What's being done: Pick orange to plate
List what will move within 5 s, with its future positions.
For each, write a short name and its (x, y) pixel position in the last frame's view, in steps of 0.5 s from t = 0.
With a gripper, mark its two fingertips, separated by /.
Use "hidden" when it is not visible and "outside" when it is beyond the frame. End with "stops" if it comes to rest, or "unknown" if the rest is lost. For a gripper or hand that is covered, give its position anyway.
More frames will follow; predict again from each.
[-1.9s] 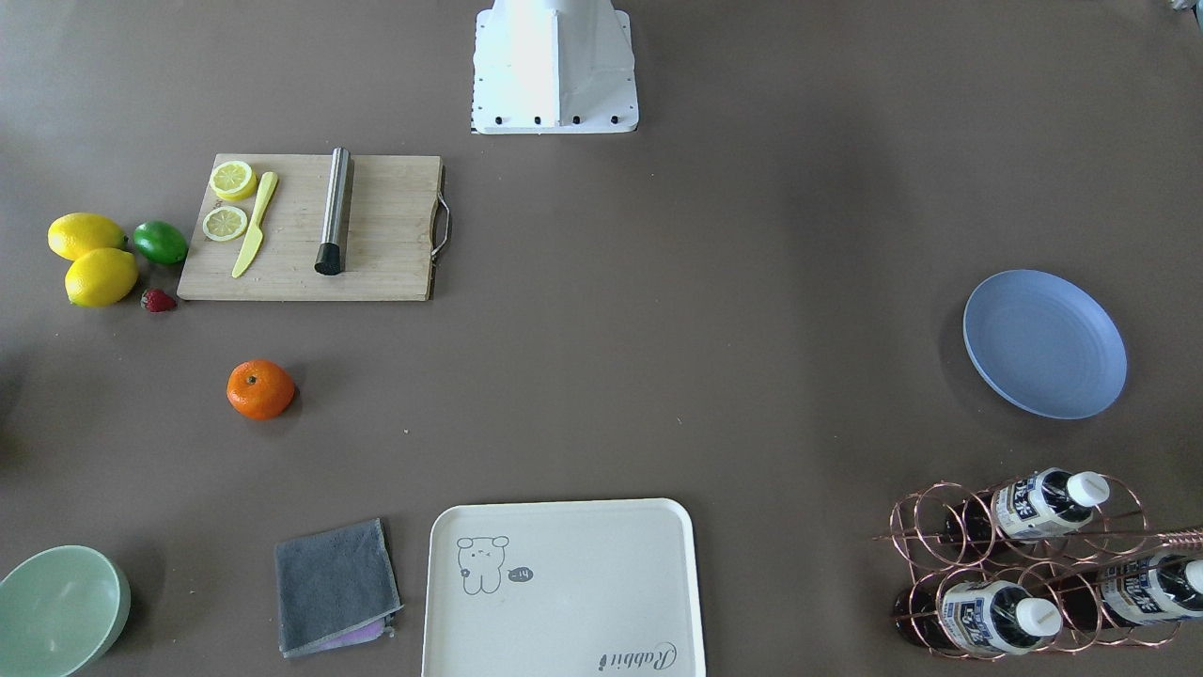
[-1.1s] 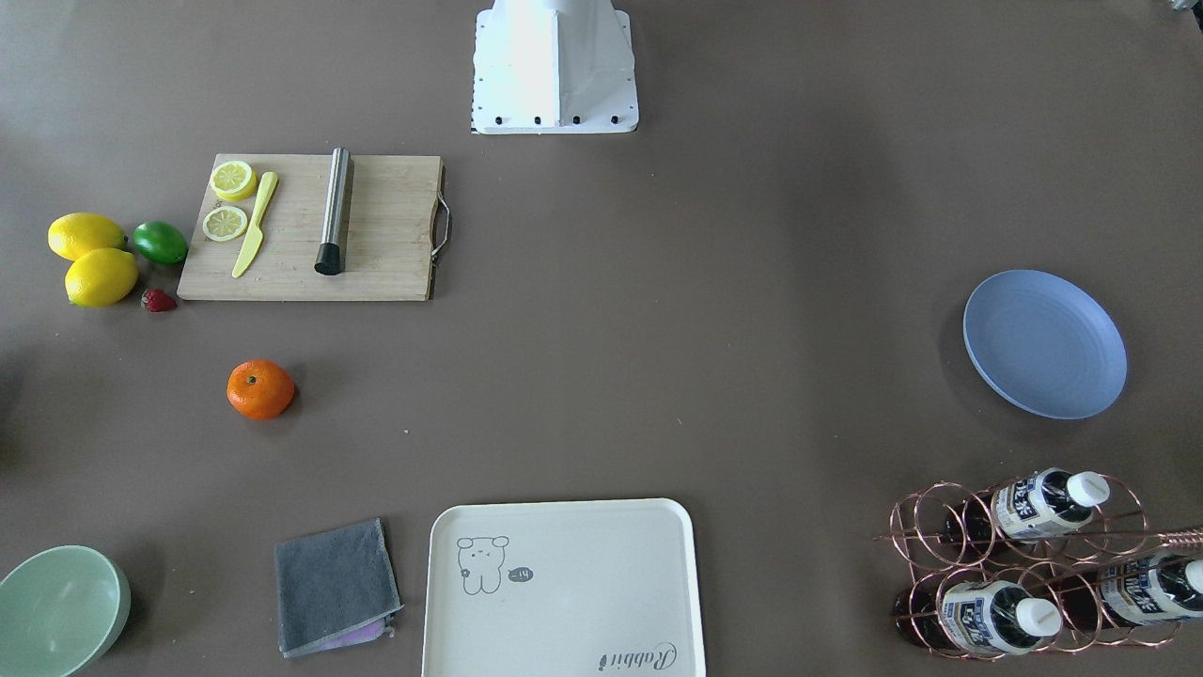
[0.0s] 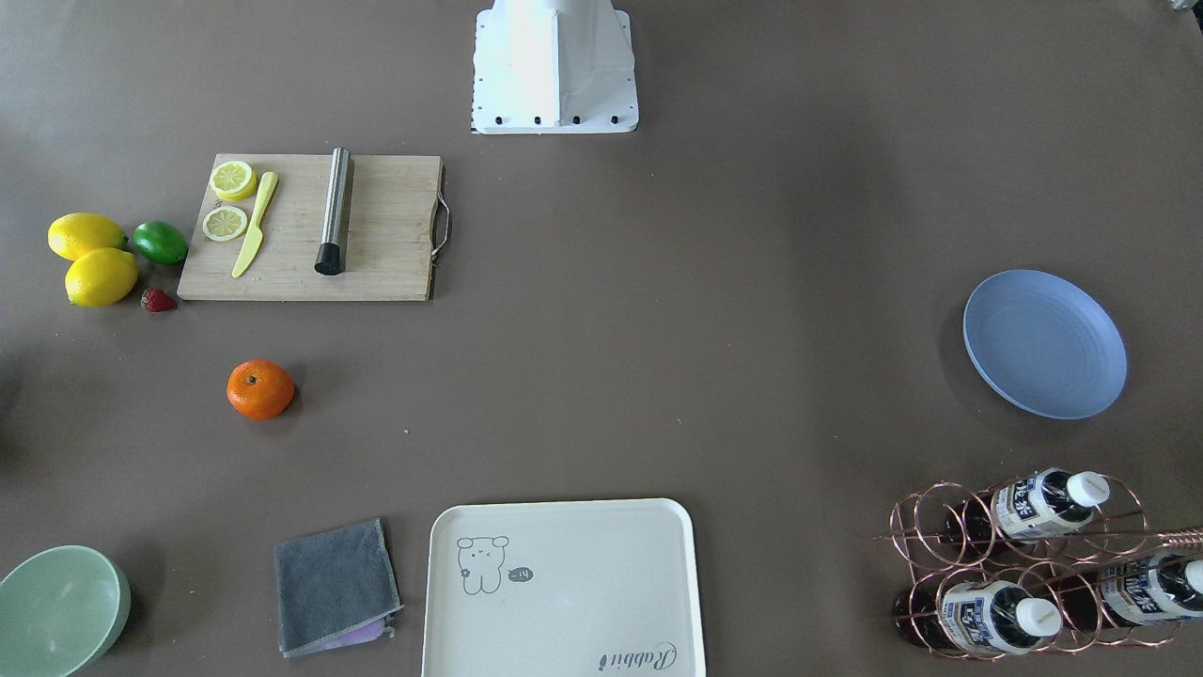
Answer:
robot's left gripper: outside outside outside outside outside outside outside outside/(1168, 303) (1159, 326)/(1103, 319) (1134, 325)/(1079, 317) (1118, 323)/(1068, 316)

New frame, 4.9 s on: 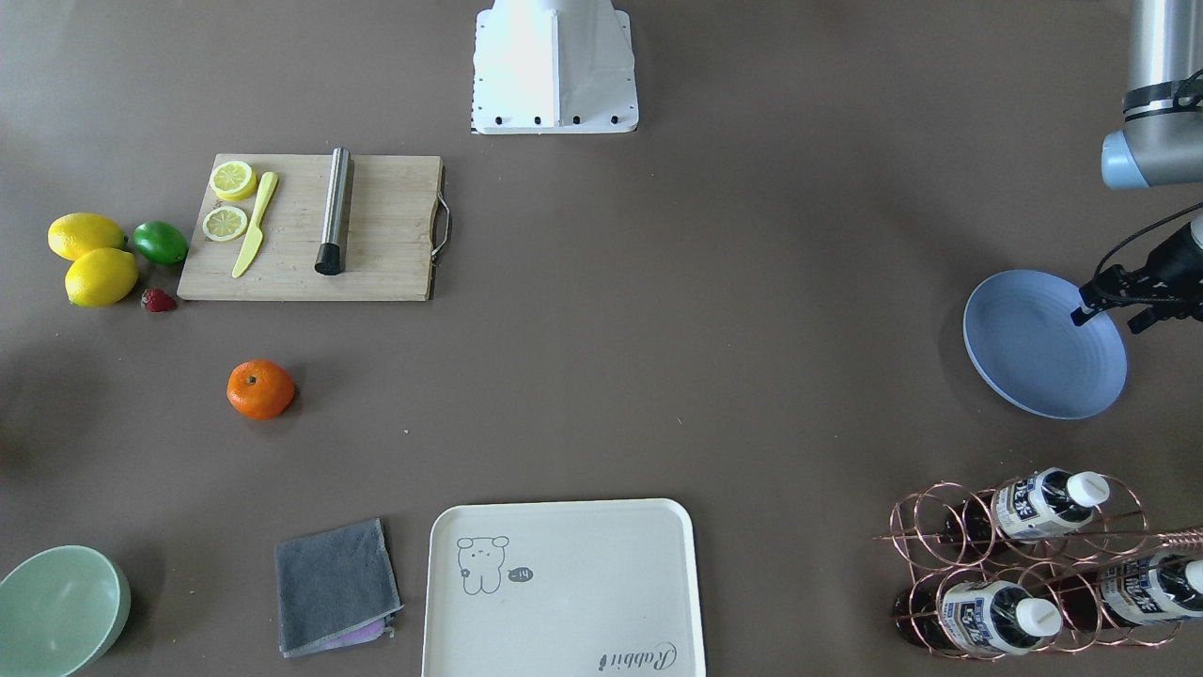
blue plate: (1045, 344) (1036, 335) (1032, 327) (1036, 323) (1005, 318) (833, 321) (662, 323) (620, 319) (596, 314) (572, 309) (568, 308)
orange: (261, 389) (261, 389) (261, 389) (261, 389) (261, 389) (261, 389) (261, 389) (262, 389) (262, 389) (263, 389) (332, 369)
robot's left gripper: (1125, 324)/(1072, 316) (1093, 325)/(1075, 322) (1092, 320)/(1086, 319) (1112, 313)/(1110, 313) (1077, 297)/(1075, 297) (919, 292)/(917, 292) (735, 296)/(732, 296) (661, 273)/(659, 273) (653, 271)/(639, 273) (708, 284)/(659, 293) (776, 301)/(724, 308)
robot's right gripper: outside outside outside outside (19, 348)/outside (150, 393)/(69, 402) (245, 396)/(168, 405) (274, 394)/(200, 403) (283, 392)/(211, 401) (299, 386)/(230, 391) (327, 381)/(271, 386)

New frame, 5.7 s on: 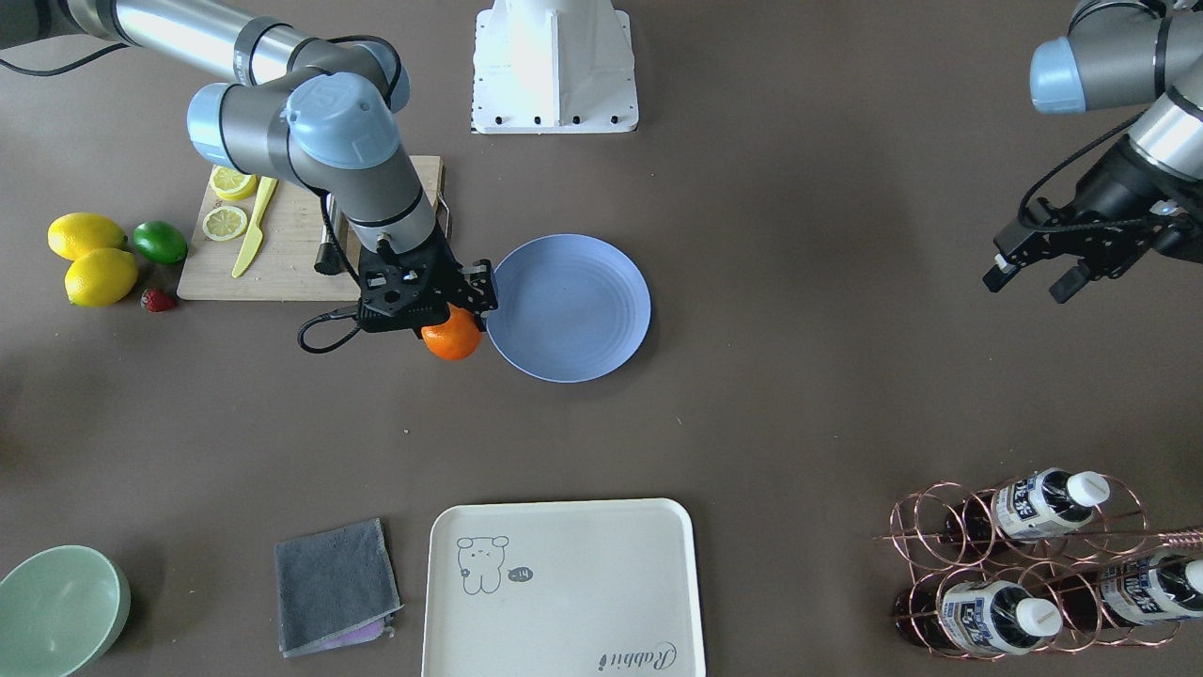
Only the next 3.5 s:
orange: (451, 333) (514, 311) (556, 299) (556, 303) stops
robot's left gripper: (1053, 293)/(992, 283) (1196, 286)/(1130, 279) outside/(1195, 263) outside/(1201, 255) outside/(1198, 247) outside outside outside
robot's right gripper: (483, 326)/(429, 333) (563, 288)/(510, 293) (585, 299)/(534, 303) (598, 293)/(532, 298) (474, 271)/(395, 275) (138, 317)/(42, 330) outside outside

